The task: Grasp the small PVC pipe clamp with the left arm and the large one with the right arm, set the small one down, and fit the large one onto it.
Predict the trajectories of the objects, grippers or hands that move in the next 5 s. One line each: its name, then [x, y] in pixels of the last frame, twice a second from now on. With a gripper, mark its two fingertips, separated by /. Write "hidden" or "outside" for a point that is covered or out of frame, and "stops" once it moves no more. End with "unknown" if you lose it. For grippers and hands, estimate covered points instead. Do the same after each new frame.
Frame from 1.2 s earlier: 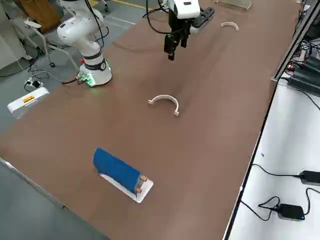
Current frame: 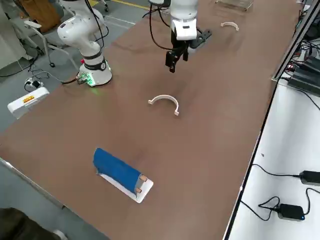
large white pipe clamp: [164, 104] [164, 104] [164, 104] [164, 104] [163, 104] [163, 104] [167, 97] [171, 90] [175, 83] [189, 64] [196, 54]
small white pipe clamp: [230, 26] [230, 26] [230, 26] [231, 26] [234, 25] [237, 25] hidden hidden hidden [199, 61] [199, 61]
left gripper: [173, 71]/[186, 61] [171, 84]/[181, 75] [169, 96]/[176, 89] [169, 103]/[173, 97] [169, 102]/[172, 98] [169, 102]/[170, 98] [173, 94]/[175, 91] [178, 86]/[180, 83] [183, 79]/[185, 75] [196, 61]/[198, 57] [203, 51]/[205, 48]
right gripper: outside outside outside [232, 26]/[234, 23] [235, 25]/[237, 22] [238, 24]/[239, 22] [227, 33]/[228, 31] [216, 42]/[217, 40] [205, 52]/[206, 49] [203, 58]/[205, 55] outside

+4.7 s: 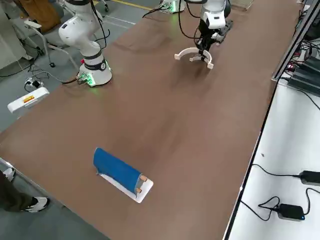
large white pipe clamp: [194, 57] [198, 52] [201, 48] [203, 49] [201, 56] [201, 57] [201, 59] stops
left gripper: [201, 54]/[203, 50] [204, 49]/[206, 46] [208, 45]/[209, 42] [208, 46]/[210, 43] [206, 54]/[208, 51] [206, 55]/[208, 52] [206, 56]/[208, 54] [206, 57]/[208, 54] [206, 57]/[208, 55] [206, 58]/[209, 54] [208, 56]/[214, 52]

